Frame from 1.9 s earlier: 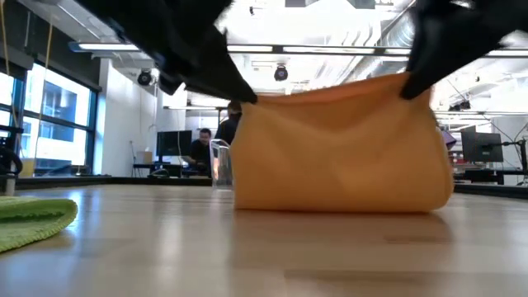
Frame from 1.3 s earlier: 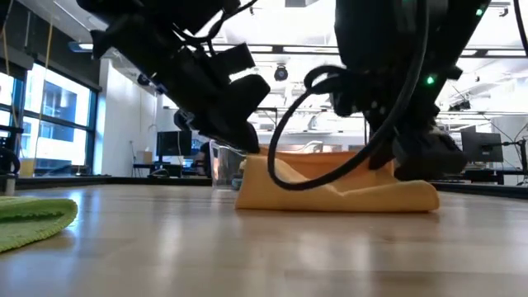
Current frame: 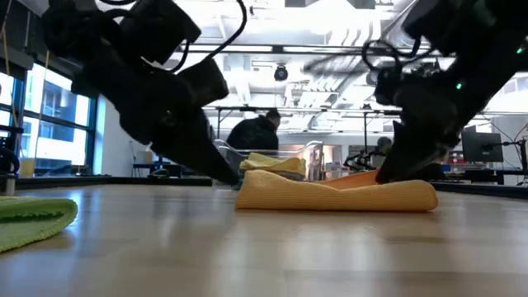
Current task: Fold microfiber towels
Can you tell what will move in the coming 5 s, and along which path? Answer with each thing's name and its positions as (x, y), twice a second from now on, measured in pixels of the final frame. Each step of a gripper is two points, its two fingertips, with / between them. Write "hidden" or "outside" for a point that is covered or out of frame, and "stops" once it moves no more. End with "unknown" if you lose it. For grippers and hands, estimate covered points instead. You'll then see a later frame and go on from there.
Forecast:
orange microfiber towel: (336, 193) (339, 192) (340, 192) (339, 193) (336, 193) (332, 194) (336, 195) (351, 195) stops
robot's left gripper: (238, 183)/(238, 183) (248, 195)/(248, 195) (251, 140)/(251, 140) (261, 181)/(261, 181) (257, 196)/(257, 196) (260, 175)/(260, 175) (252, 199)/(252, 199) (270, 204)/(270, 204) (277, 136)/(273, 136) (283, 166)/(277, 174) (291, 156)/(283, 163)
robot's right gripper: (376, 181)/(377, 181) (371, 193)/(371, 193) (358, 154)/(358, 154) (414, 188)/(414, 188) (407, 201)/(407, 201) (402, 184)/(402, 184) (396, 190)/(396, 190) (381, 173)/(381, 173) (396, 149)/(395, 149) (395, 138)/(393, 140) (393, 137)/(391, 139)

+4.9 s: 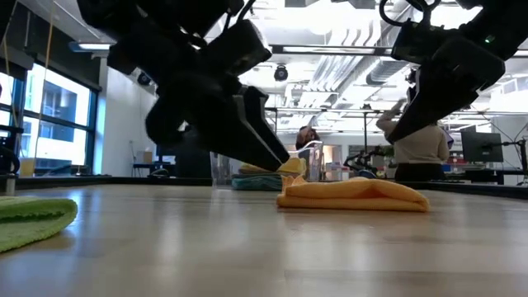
orange microfiber towel: (351, 195) (351, 195) (353, 191) (355, 187) (356, 179) (356, 178) (357, 174) (342, 153) (326, 166) (324, 180) (325, 183)
robot's left gripper: (286, 161)/(279, 169) (293, 155)/(282, 165) (294, 194)/(288, 207) (303, 179)/(303, 179) (314, 163)/(315, 163) (315, 163)/(315, 163) (309, 168)/(309, 168) (287, 131)/(287, 131) (275, 146)/(275, 146) (265, 160)/(269, 162) (244, 165)/(249, 172)
robot's right gripper: (393, 137)/(391, 139) (393, 137)/(390, 139) (392, 135)/(389, 137) (404, 121)/(392, 129) (425, 184)/(402, 167) (427, 213)/(416, 190) (430, 176)/(430, 175) (410, 131)/(410, 131) (370, 140)/(370, 140) (358, 168)/(358, 168) (350, 173)/(351, 167)

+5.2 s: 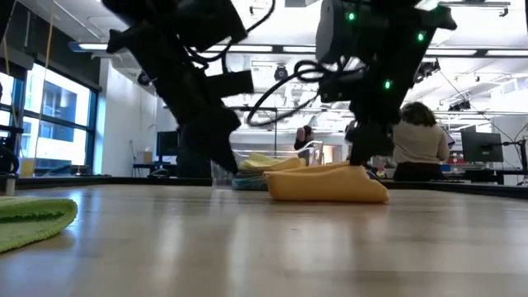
robot's left gripper: (236, 169)/(237, 171) (242, 143)/(242, 143) (256, 121)/(257, 117) (262, 122)/(262, 122) (253, 133)/(253, 133) (259, 125)/(259, 125) (259, 125)/(259, 125) (259, 125)/(259, 125) (259, 126)/(259, 125) (264, 118)/(264, 118) (282, 133)/(282, 133)
robot's right gripper: (352, 166)/(355, 155) (359, 147)/(359, 148) (360, 122)/(360, 126) (341, 129)/(338, 133) (336, 168)/(333, 169) (335, 171)/(334, 171) (326, 162)/(324, 164) (329, 179)/(328, 180) (322, 155)/(322, 155) (336, 177)/(336, 177) (334, 179)/(334, 179)

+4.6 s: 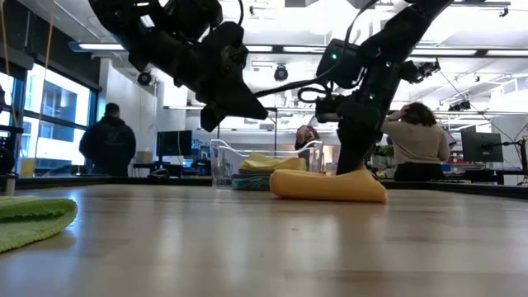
robot's left gripper: (265, 117)/(265, 117) (291, 135)/(291, 135) (287, 176)/(287, 176) (288, 187)/(288, 187) stops
robot's right gripper: (338, 180)/(338, 180) (334, 178)/(334, 178) (333, 178)/(333, 178) (357, 152)/(367, 160) (360, 172)/(388, 189) (341, 180)/(368, 197) (349, 178)/(374, 192) (369, 171)/(385, 180) (351, 178)/(382, 194) (345, 179)/(366, 191) (348, 180)/(348, 180)

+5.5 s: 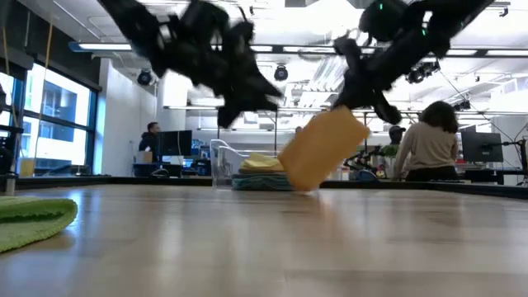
orange microfiber towel: (323, 148) (277, 126) (268, 140) (263, 140) (259, 145) (267, 156) (273, 152) (284, 156) (288, 158) stops
clear plastic bin with folded towels: (266, 165) (266, 165) (266, 165) (266, 165) (266, 165) (279, 166) stops
robot's left gripper: (279, 110)/(282, 102) (239, 60)/(239, 58) (220, 50)/(220, 50) (217, 53)/(217, 53) stops
robot's right gripper: (330, 116)/(330, 116) (283, 75)/(283, 75) (269, 120)/(269, 120) (277, 127)/(277, 127) (267, 115)/(267, 115) (278, 142)/(278, 142) (281, 128)/(281, 128) (304, 145)/(304, 145) (307, 136)/(319, 140) (293, 145)/(295, 145) (286, 169)/(286, 169)

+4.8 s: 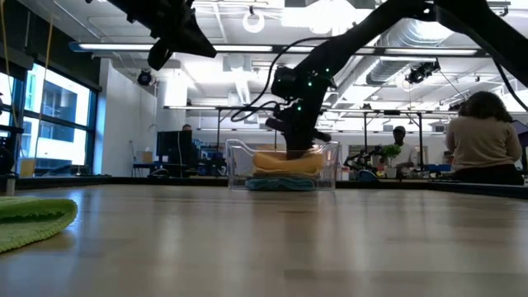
robot's left gripper: (215, 55)/(215, 55) (213, 58)/(213, 58) (213, 58)/(213, 58) (213, 58)/(213, 58) (213, 58)/(213, 58) (202, 47)/(202, 47) (114, 55)/(113, 53) (19, 151)/(12, 139) (34, 202)/(32, 194) (20, 214)/(14, 212) (36, 163)/(36, 163)
robot's right gripper: (289, 164)/(289, 164) (281, 151)/(281, 151) (276, 159)/(276, 159) (275, 166)/(275, 166) (264, 123)/(264, 123) (298, 97)/(298, 97) (342, 83)/(342, 83) (342, 69)/(342, 69) stops

